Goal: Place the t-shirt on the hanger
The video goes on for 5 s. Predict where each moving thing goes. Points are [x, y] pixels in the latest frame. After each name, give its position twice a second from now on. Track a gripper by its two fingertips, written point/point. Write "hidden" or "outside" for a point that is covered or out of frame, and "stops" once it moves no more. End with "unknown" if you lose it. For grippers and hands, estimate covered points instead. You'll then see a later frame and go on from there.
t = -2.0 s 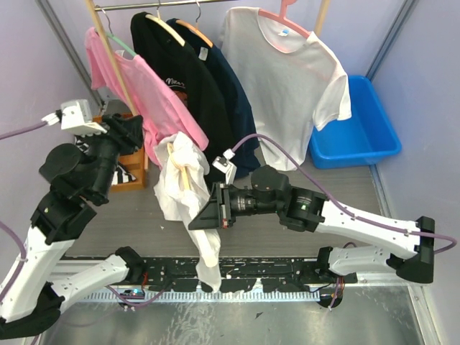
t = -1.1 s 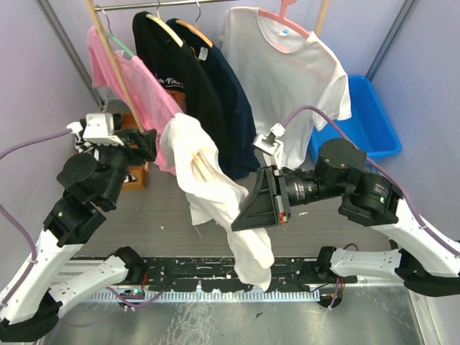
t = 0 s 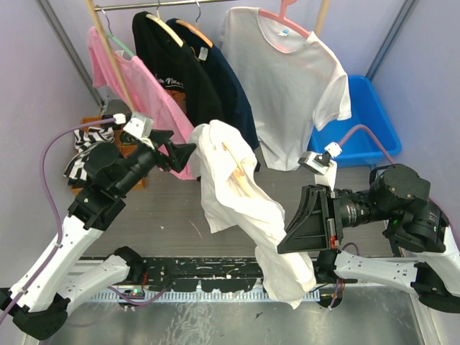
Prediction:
white t-shirt: [247, 208] [246, 210] [247, 212] [247, 212] [245, 213] [243, 213] [247, 218] [251, 222] [255, 222] [255, 219] [251, 204]
peach plastic hanger: [246, 192] [245, 193] [247, 195] [246, 195] [243, 195] [241, 195] [246, 198] [250, 201] [257, 200] [259, 198] [259, 186]
robot's left gripper: [174, 132]/[195, 143] [179, 132]/[197, 141] [187, 132]/[203, 146] [190, 133]/[206, 148] [177, 128]/[198, 141] [176, 126]/[195, 139] [186, 129]/[201, 144] [193, 133]/[204, 147] [198, 137]/[208, 149] [208, 148]/[208, 148] [183, 132]/[183, 132]
robot's right gripper: [273, 246]/[272, 244] [270, 245]/[269, 243] [273, 247]/[272, 245] [273, 247]/[272, 245] [269, 245]/[267, 244] [266, 245]/[265, 244] [275, 250]/[273, 248] [279, 252]/[277, 250] [290, 257]/[287, 255] [292, 258]/[289, 255] [288, 251]/[286, 249]

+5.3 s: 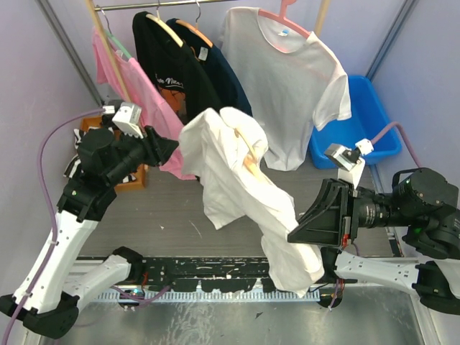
white t-shirt: [249, 193] [244, 182] [235, 177] [241, 180] [245, 176] [245, 174] [248, 195] [246, 214] [239, 217] [233, 218] [228, 218]
peach plastic hanger: [259, 178] [252, 163] [241, 156] [250, 157] [257, 153] [255, 150] [247, 181] hidden hidden [248, 217] [247, 215]
robot's left gripper: [167, 139]/[177, 141] [179, 163]/[190, 165] [191, 164]/[204, 168] [185, 157]/[202, 163] [200, 159]/[200, 159] [195, 173]/[195, 173] [213, 207]/[213, 207] [220, 208]/[220, 208] [210, 213]/[210, 213] [183, 216]/[183, 216] [167, 210]/[167, 210]
robot's right gripper: [283, 233]/[281, 231] [265, 214]/[264, 212] [261, 215]/[259, 213] [271, 221]/[269, 218] [277, 220]/[275, 218] [279, 207]/[278, 204] [298, 194]/[296, 191] [271, 204]/[270, 204] [256, 210]/[271, 207] [272, 205]/[288, 207] [274, 207]/[289, 211]

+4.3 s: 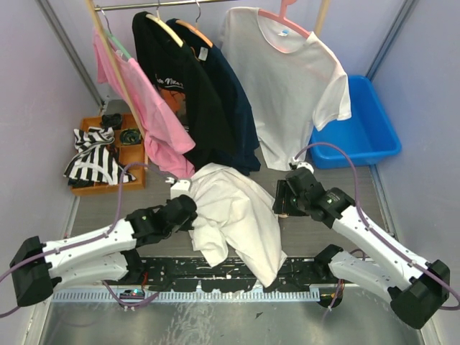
white t-shirt: [235, 218] [230, 218] [225, 218] [225, 218] [225, 218] [225, 218] stops
peach plastic hanger: [249, 217] [247, 216] [246, 214] [246, 214] [246, 214] [246, 214] [247, 212] [248, 208] stops
robot's left gripper: [192, 216]/[192, 216] [171, 212]/[171, 212] [167, 210]/[167, 210] [166, 209]/[166, 209] [166, 208]/[166, 208] [167, 208]/[167, 208] [170, 208]/[170, 208] [182, 210]/[182, 210] [179, 208]/[179, 208] [174, 208]/[184, 206] [205, 178]/[213, 178]
robot's right gripper: [274, 209]/[290, 210] [277, 207]/[292, 210] [273, 210]/[287, 213] [274, 208]/[289, 211] [280, 204]/[294, 207] [282, 211]/[290, 212] [284, 208]/[285, 208] [288, 155]/[288, 155] [281, 189]/[300, 196] [274, 204]/[286, 215] [273, 199]/[279, 210]

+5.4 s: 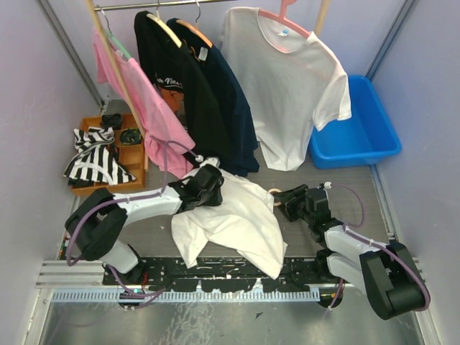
white t-shirt: [229, 217] [230, 217] [240, 216] [265, 215] [291, 214] [312, 212] [306, 210] [301, 208] [295, 206] [289, 204] [284, 201]
peach plastic hanger: [249, 207] [252, 206] [261, 201] [283, 195] [307, 190] [326, 185] [318, 183] [311, 182] [303, 180] [296, 178] [289, 177]
robot's left gripper: [217, 198]/[221, 198] [221, 201]/[224, 201] [214, 206]/[216, 207] [203, 197]/[208, 197] [186, 188]/[193, 189] [161, 157]/[179, 161] [166, 179]/[182, 189] [178, 189]/[192, 199] [191, 189]/[196, 191] [183, 201]/[185, 203] [160, 178]/[172, 188]
robot's right gripper: [275, 196]/[280, 207] [273, 197]/[275, 200] [282, 187]/[284, 188] [300, 162]/[302, 162] [309, 139]/[311, 139] [314, 145]/[315, 142] [300, 135]/[300, 133] [298, 121]/[299, 119] [294, 118]/[295, 116] [293, 118]/[294, 116] [277, 134]/[278, 132]

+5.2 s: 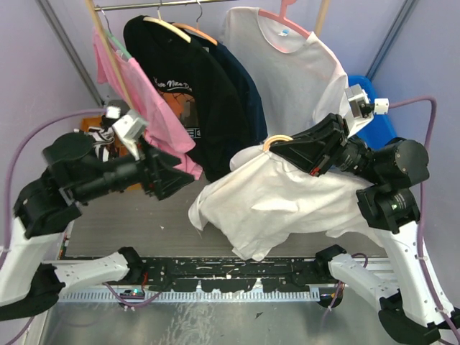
white t-shirt: [282, 201] [275, 202] [268, 203] [261, 204] [254, 205] [248, 206] [241, 207] [234, 208] [227, 209] [220, 210] [214, 211]
peach plastic hanger: [286, 176] [281, 177] [276, 178] [272, 178] [267, 179] [262, 180] [257, 180] [252, 181] [248, 182] [243, 183] [238, 183]
robot's left gripper: [182, 162]/[194, 176] [222, 141]/[230, 159] [247, 156]/[251, 168] [227, 164]/[231, 182] [228, 176]/[232, 193] [228, 196]/[232, 211] [229, 202]/[230, 206] [204, 201]/[206, 206] [188, 209]/[189, 214] [189, 212]/[190, 218] [193, 204]/[194, 209]
robot's right gripper: [271, 144]/[271, 141] [266, 159]/[266, 157] [267, 157]/[267, 154] [266, 153]/[266, 150] [264, 151]/[264, 148] [255, 138]/[255, 137] [253, 140]/[252, 133] [265, 157]/[269, 141] [263, 154]/[273, 132] [255, 170]/[257, 146] [260, 190]/[258, 168]

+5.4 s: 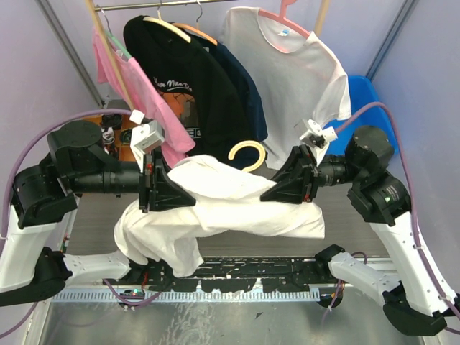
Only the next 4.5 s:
white t-shirt: [208, 211] [234, 180] [260, 148] [267, 138] [266, 138] [272, 143] [279, 144] [284, 139] [282, 140] [276, 144]
peach plastic hanger: [234, 184] [260, 155] [285, 125] [299, 116] [309, 114] [311, 117] [314, 118] [321, 114] [319, 117] [313, 121]
robot's left gripper: [195, 195]/[196, 200] [175, 150]/[186, 161] [134, 145]/[153, 153] [192, 168]/[206, 176] [189, 156]/[214, 167] [211, 156]/[221, 161] [230, 175]/[231, 176] [236, 196]/[248, 208] [235, 154]/[262, 174] [254, 147]/[254, 147]
robot's right gripper: [259, 193]/[258, 189] [263, 175]/[263, 170] [295, 140]/[298, 137] [303, 125]/[306, 122] [317, 132]/[319, 130] [317, 139]/[319, 136] [323, 137]/[326, 134] [329, 130]/[332, 129] [322, 136]/[325, 134] [321, 139]/[323, 137]

